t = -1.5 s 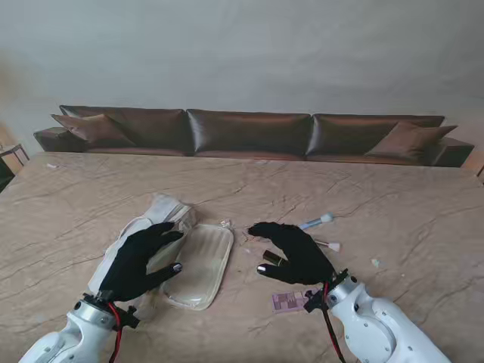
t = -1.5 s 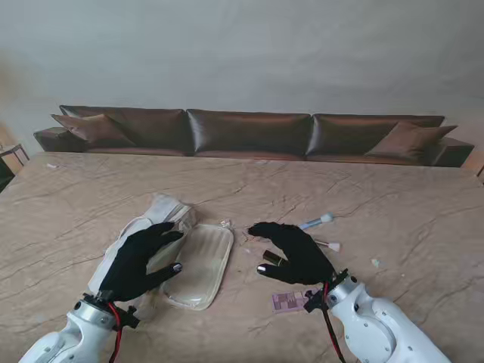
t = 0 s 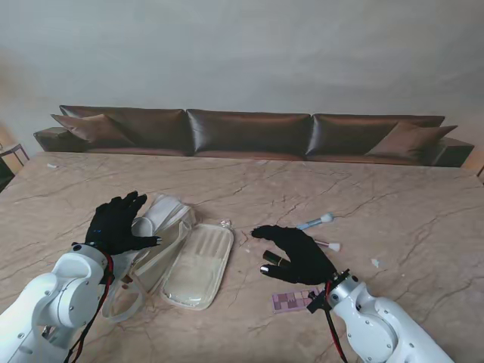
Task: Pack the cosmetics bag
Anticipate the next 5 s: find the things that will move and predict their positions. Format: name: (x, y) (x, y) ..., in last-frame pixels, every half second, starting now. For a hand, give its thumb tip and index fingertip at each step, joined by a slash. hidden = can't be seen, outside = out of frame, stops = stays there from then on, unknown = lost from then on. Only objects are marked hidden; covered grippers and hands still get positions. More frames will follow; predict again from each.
left hand: (160, 240)/(145, 197) (156, 237)/(144, 203) (152, 233)/(144, 209) (152, 231)/(143, 211) (153, 232)/(142, 212) stops
right hand: (262, 268)/(252, 233) (267, 264)/(257, 231) (272, 260)/(263, 229) (288, 255)/(281, 224) (295, 271)/(283, 242) (293, 287)/(278, 259) (294, 301)/(279, 274) (295, 315)/(280, 288) (293, 311)/(280, 288) stops

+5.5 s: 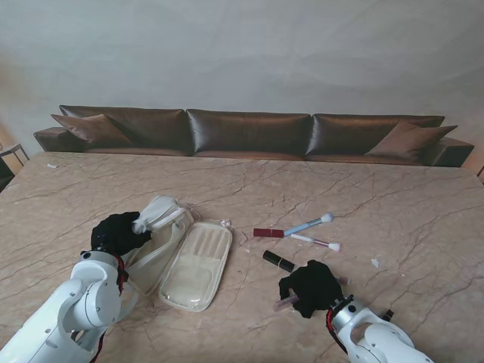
white cosmetics bag: (165, 261) (166, 266) (172, 273) (176, 275) stops
purple eyeshadow palette: (296, 298) (281, 278) (243, 241) (212, 242) (182, 243) (175, 247) (175, 247) (176, 249) (171, 261) (169, 267) (170, 271)
left hand: (150, 234)/(140, 215) (154, 238)/(144, 218) (163, 242)/(155, 220) (167, 244)/(160, 222) (170, 246)/(166, 224) stops
right hand: (294, 305)/(284, 296) (278, 285)/(268, 275) (241, 249)/(232, 240) (209, 250)/(200, 241) (179, 251)/(169, 242) (173, 253)/(163, 244) (175, 253)/(164, 244) (178, 253)/(166, 246) (180, 253)/(167, 247) (179, 254)/(167, 249) (179, 267)/(161, 263)

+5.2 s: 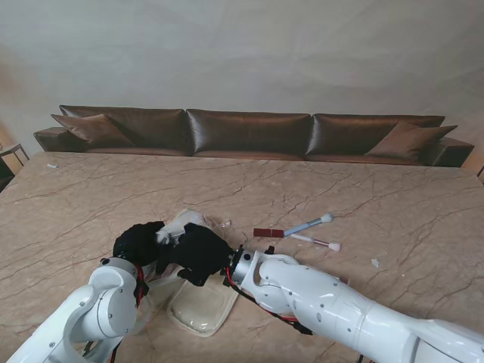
red lipstick: (268, 233) (268, 233) (268, 233) (268, 233) (268, 233) (268, 233) (268, 234) (267, 235) (249, 234) (202, 233) (177, 242)
right hand: (179, 274)/(159, 271) (185, 275)/(167, 272) (209, 268)/(196, 258) (259, 251)/(250, 235) (272, 245)/(262, 226) (275, 241)/(266, 219) (271, 240)/(264, 224) (268, 238)/(261, 230) (251, 237)/(244, 229) (205, 237)/(197, 228) (180, 246)/(172, 236)

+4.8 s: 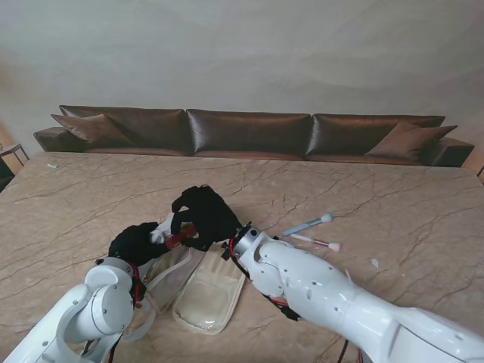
red lipstick: (180, 237) (172, 252) (171, 255) (172, 260) (172, 263) (172, 265) (174, 266) stops
black lipstick: hidden hidden hidden hidden (278, 261) (278, 261) (278, 261) (278, 258) (269, 253) (230, 242) (190, 244)
right hand: (183, 241)/(175, 231) (175, 256)/(166, 245) (177, 255)/(166, 243) (185, 253)/(171, 237) (230, 254)/(222, 239) (265, 266)/(262, 250) (273, 267)/(270, 250) (276, 264)/(270, 250) (268, 258)/(260, 247) (229, 247)/(222, 238) (193, 248)/(183, 237)

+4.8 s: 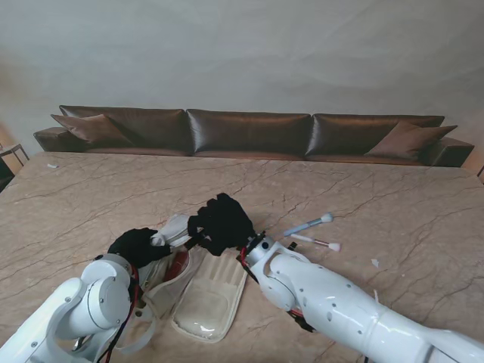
black lipstick: (197, 238) (178, 252) (175, 259) (173, 263) (172, 265) (172, 267) (172, 270) stops
right hand: (200, 243)/(191, 233) (184, 255)/(172, 244) (182, 262)/(169, 250) (179, 264)/(168, 252) (180, 262)/(168, 251) (181, 261)/(169, 249) (183, 259)/(171, 248) (180, 252)/(170, 243) (207, 253)/(199, 248) (219, 252)/(211, 246) (210, 252)/(206, 242)

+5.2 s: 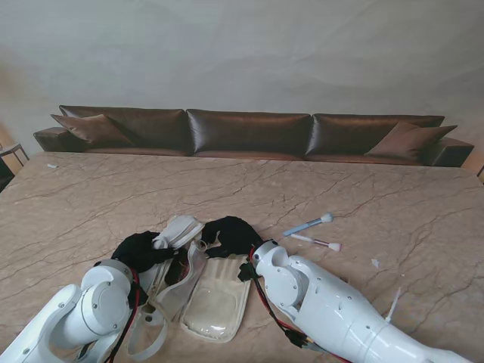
white cosmetics bag: (182, 284) (182, 283) (183, 284) (184, 285) (185, 286) (183, 286) (184, 287) (185, 287) (185, 287) (186, 287) (197, 288)
black lipstick: (175, 270) (176, 270) (176, 270) (177, 270) (177, 271) (176, 271) (176, 272) (178, 273) (178, 274) (181, 275) (193, 275)
left hand: (178, 252)/(160, 234) (177, 252)/(160, 235) (178, 253)/(161, 235) (178, 254)/(161, 237) (178, 256)/(162, 238) (178, 256)/(161, 236) (177, 256)/(164, 228) (188, 250)/(179, 213) (206, 244)/(209, 216) (201, 238)/(205, 225) (199, 240)/(201, 228)
right hand: (206, 253)/(203, 241) (202, 250)/(201, 238) (200, 241)/(201, 236) (196, 248)/(198, 244) (199, 254)/(201, 249) stops

